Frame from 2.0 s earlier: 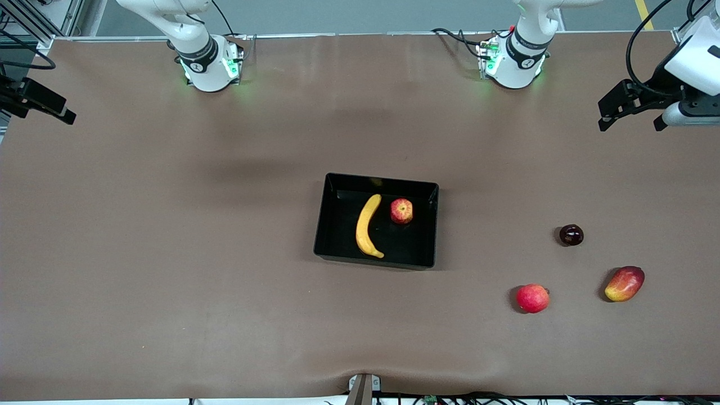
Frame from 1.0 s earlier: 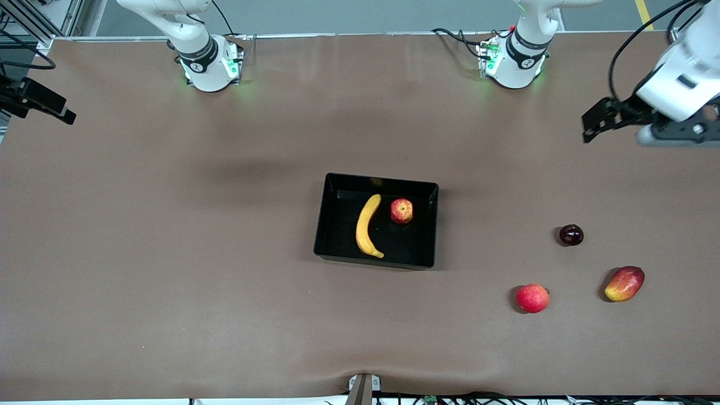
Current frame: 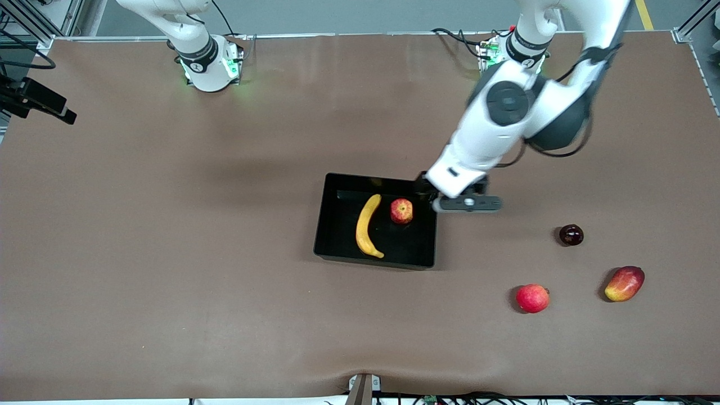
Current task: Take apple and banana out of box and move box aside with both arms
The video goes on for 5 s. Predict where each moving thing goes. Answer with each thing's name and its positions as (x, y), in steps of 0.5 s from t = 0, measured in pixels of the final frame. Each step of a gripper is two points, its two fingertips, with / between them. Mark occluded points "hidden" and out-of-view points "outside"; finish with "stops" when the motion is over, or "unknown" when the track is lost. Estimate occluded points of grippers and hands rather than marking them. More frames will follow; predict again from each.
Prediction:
red-yellow apple: (402, 210) (402, 210) (402, 210) (402, 210) (404, 215) (413, 232) (481, 240) (546, 243) (582, 262) (576, 273) (571, 277)
robot's left gripper: (424, 197)/(460, 197) (384, 206)/(418, 205) (384, 209)/(415, 208) (388, 206)/(415, 206) (392, 213)/(412, 213) (400, 225)/(424, 225) (474, 230)/(500, 234) (542, 232)/(566, 241) (578, 251)/(602, 263) (570, 263)/(591, 274) (565, 267)/(590, 280)

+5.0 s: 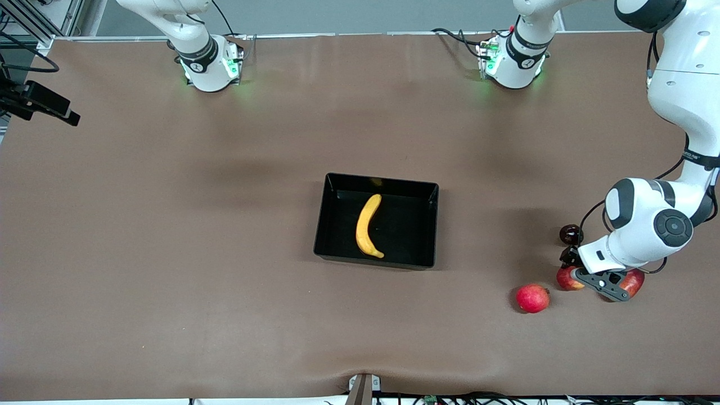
robot's left gripper: (565, 267)/(589, 279) (560, 267)/(593, 281) (520, 250)/(556, 257) (441, 227)/(476, 230) (400, 219)/(434, 223) (378, 220)/(411, 224) (377, 223)/(409, 227) (358, 219)/(388, 226) (350, 219)/(379, 225) (349, 219)/(377, 223) (350, 219)/(372, 222)
robot's right gripper: (33, 116)/(76, 121) (32, 116)/(76, 121) (32, 116)/(76, 121) (33, 117)/(76, 121) (33, 117)/(76, 121) (34, 118)/(77, 122) (37, 121)/(81, 126) (38, 122)/(81, 126) (40, 124)/(82, 128) (43, 124)/(86, 129) (52, 126)/(93, 130)

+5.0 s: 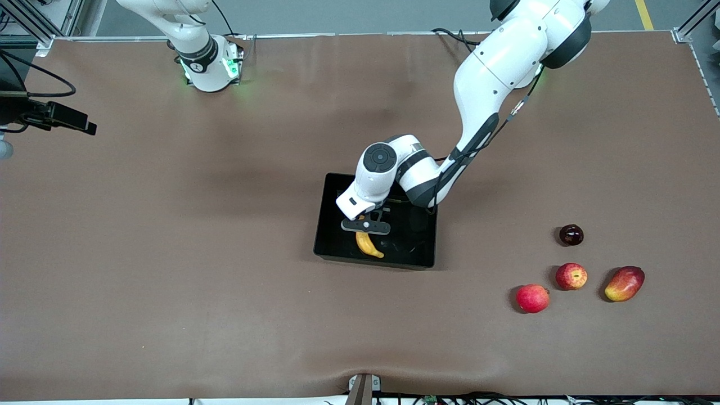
yellow banana: (367, 226) (367, 226) (379, 231) (416, 238) (466, 241) (517, 244) (525, 244) (532, 243) (537, 243) (541, 242) (546, 242)
black box: (377, 220) (377, 220) (377, 220) (377, 220) (377, 220) (377, 220) (373, 220) (368, 220) (346, 221) (277, 225) (199, 224)
robot's left gripper: (351, 219)/(371, 222) (352, 225)/(363, 226) (356, 223)/(369, 224) (415, 239)/(429, 240) (485, 243)/(499, 244) (506, 237)/(517, 239) (510, 234)/(522, 238) (519, 232)/(530, 237) (526, 231)/(537, 236) (533, 231)/(544, 236) (537, 232)/(547, 237)
robot's right gripper: (52, 126)/(93, 130) (57, 126)/(97, 129) (70, 120)/(106, 121) (130, 145)/(166, 146) (223, 186)/(257, 191) (298, 201)/(330, 204) (313, 214)/(339, 215) (320, 220)/(324, 220) (294, 218)/(295, 218) (219, 212)/(221, 212) (131, 218)/(132, 218)

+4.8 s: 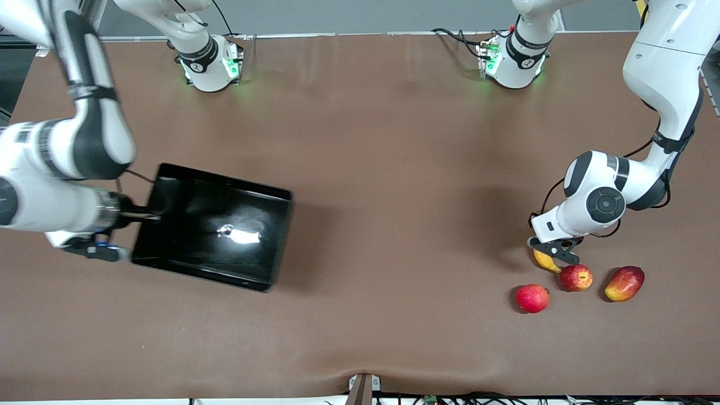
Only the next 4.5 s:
black box: (213, 227) (175, 217) (155, 211) stops
robot's left gripper: (537, 231)/(548, 235) (534, 233)/(548, 239) (532, 241)/(564, 254) (536, 235)/(574, 240) (558, 214)/(602, 216) (589, 195)/(640, 195) (594, 170)/(648, 168) (588, 146)/(638, 143) (591, 137)/(640, 135) (594, 138)/(644, 135)
robot's right gripper: (155, 215)/(157, 216) (103, 216)/(104, 217) (108, 212)/(109, 212) (96, 216)/(114, 215) (35, 228)/(71, 222) (26, 157)/(69, 158) (44, 95)/(89, 93) (35, 97)/(83, 97) (28, 117)/(77, 117) (30, 116)/(79, 116)

